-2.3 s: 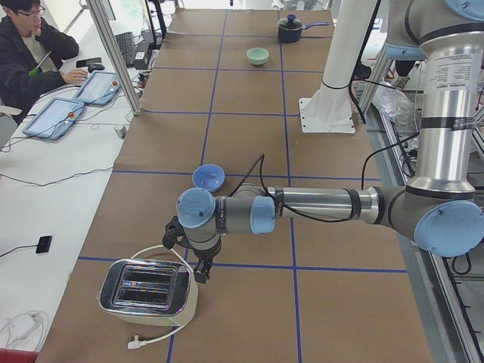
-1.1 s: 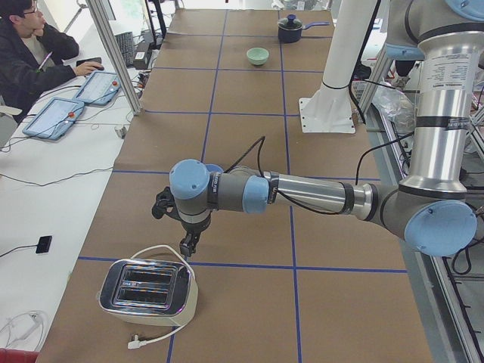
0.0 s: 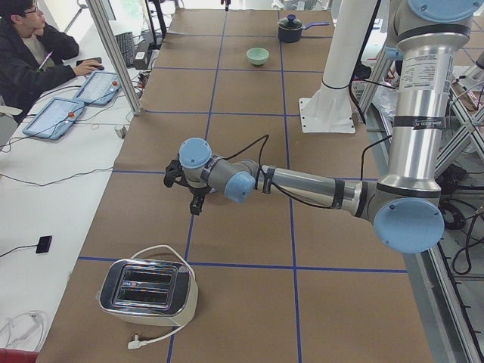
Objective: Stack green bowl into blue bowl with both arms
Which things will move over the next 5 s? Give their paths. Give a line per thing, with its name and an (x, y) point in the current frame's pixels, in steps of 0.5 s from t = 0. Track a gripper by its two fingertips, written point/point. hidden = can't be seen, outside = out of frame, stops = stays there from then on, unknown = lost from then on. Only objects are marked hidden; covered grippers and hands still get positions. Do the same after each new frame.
blue bowl: (209, 178) (209, 178) (209, 178) (209, 176) (214, 162) (222, 139) (230, 117) (235, 107) stops
robot's left gripper: (202, 209)/(210, 188) (207, 198)/(212, 181) (203, 196)/(207, 184) (206, 192)/(207, 189) (205, 166)/(206, 166) (218, 124)/(218, 124) (233, 113)/(233, 113) (236, 117)/(236, 116) (237, 118)/(237, 117) (236, 118)/(236, 114) (225, 124)/(226, 110)

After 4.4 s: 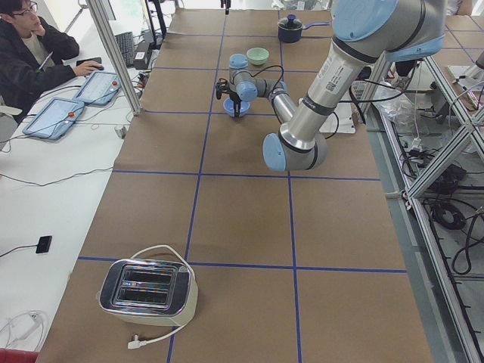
green bowl: (257, 56) (257, 56) (257, 56) (257, 56) (257, 56) (257, 56) (254, 55) (245, 54) (235, 52) (234, 67) (236, 87)
robot's left gripper: (237, 117)/(237, 116) (228, 121)/(229, 108) (208, 148)/(213, 132) (191, 206)/(201, 186) (195, 271)/(207, 244) (201, 281)/(212, 253) (204, 283)/(215, 255) (206, 285)/(217, 256) (207, 282)/(216, 253) (219, 274)/(224, 245) (221, 275)/(225, 245)
robot's right gripper: (226, 18)/(222, 12) (226, 18)/(222, 12) (231, 22)/(226, 16) (243, 34)/(239, 29) (253, 48)/(249, 42) (257, 54)/(253, 49) (256, 55)/(255, 54) (251, 51)/(251, 51) (235, 50)/(235, 50) (227, 63)/(227, 63) (236, 84)/(236, 84)

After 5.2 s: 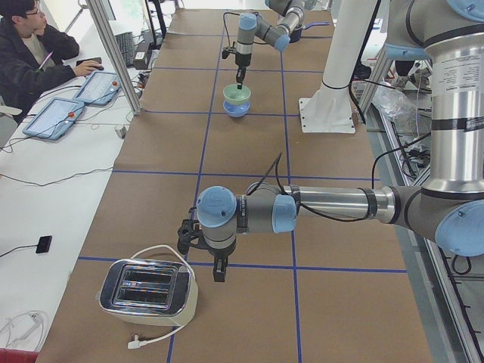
green bowl: (237, 95) (235, 99) (236, 101) (237, 102) (237, 102) (236, 102) (235, 103) stops
robot's right gripper: (237, 90)/(237, 90) (237, 95)/(237, 95) (238, 97)/(238, 97) (238, 97)/(238, 97) (237, 97)/(237, 97) (236, 98)/(236, 97) (236, 98)/(236, 98) (235, 100)/(235, 100) (235, 101)/(236, 98) (229, 94)/(232, 87) (214, 68)/(216, 61)

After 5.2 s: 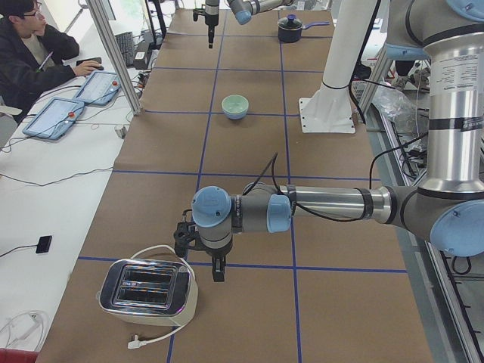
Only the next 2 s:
robot's left gripper: (221, 275)/(222, 246) (215, 270)/(217, 242) (209, 268)/(214, 239) stops
robot's right gripper: (210, 52)/(211, 45) (220, 27)/(219, 19) (233, 7)/(233, 0) (236, 4)/outside (237, 5)/outside

